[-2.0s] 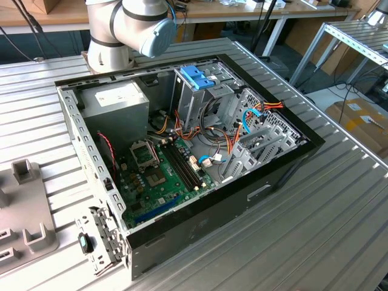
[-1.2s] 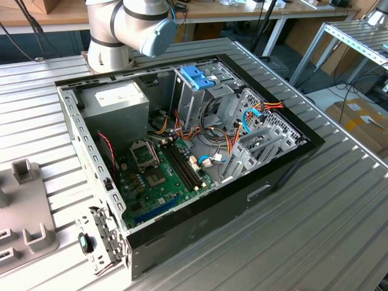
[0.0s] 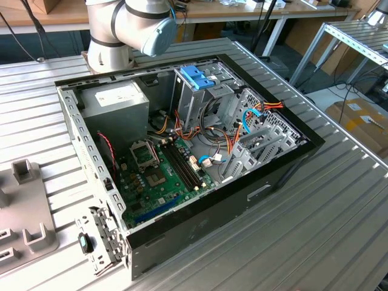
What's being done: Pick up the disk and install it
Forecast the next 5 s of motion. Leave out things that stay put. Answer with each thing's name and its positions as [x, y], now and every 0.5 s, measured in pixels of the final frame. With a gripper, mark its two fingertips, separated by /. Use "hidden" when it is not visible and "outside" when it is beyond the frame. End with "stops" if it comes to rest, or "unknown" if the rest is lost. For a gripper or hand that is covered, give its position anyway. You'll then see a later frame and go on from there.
hard disk in blue caddy: hidden hidden hidden hidden [0, 84] [0, 80] [0, 77] [0, 75] stops

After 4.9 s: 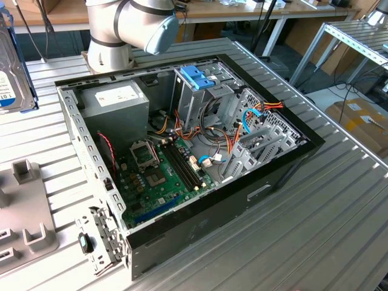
hard disk in blue caddy: [0, 73] [3, 70] [7, 66] [16, 65] [25, 63] [33, 62] [38, 61] [38, 60] [40, 59] [43, 58] [52, 57]
gripper: outside outside outside [7, 33]/[9, 42] [17, 32]/[20, 41] [28, 31]/[31, 40] [31, 29]/[35, 38] [32, 28]/[35, 37] [33, 28]/[36, 37] [39, 27]/[43, 36] [48, 27]/[52, 35]

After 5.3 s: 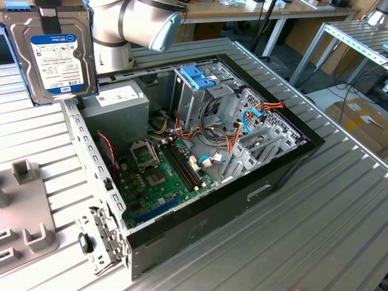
hard disk in blue caddy: [57, 56] [64, 55] [72, 54] [80, 52] [89, 51] [97, 50] [105, 49] [112, 48] [116, 48] [121, 47] [125, 46]
gripper: [53, 26]/[57, 35] [62, 25]/[66, 34] [70, 25]/[75, 33] [79, 24]/[83, 32] [87, 23]/[92, 31] [96, 23]/[101, 30] [105, 22]/[110, 30] [111, 21]/[117, 29] [118, 21]/[123, 28] [123, 20]/[129, 28] [126, 20]/[132, 27]

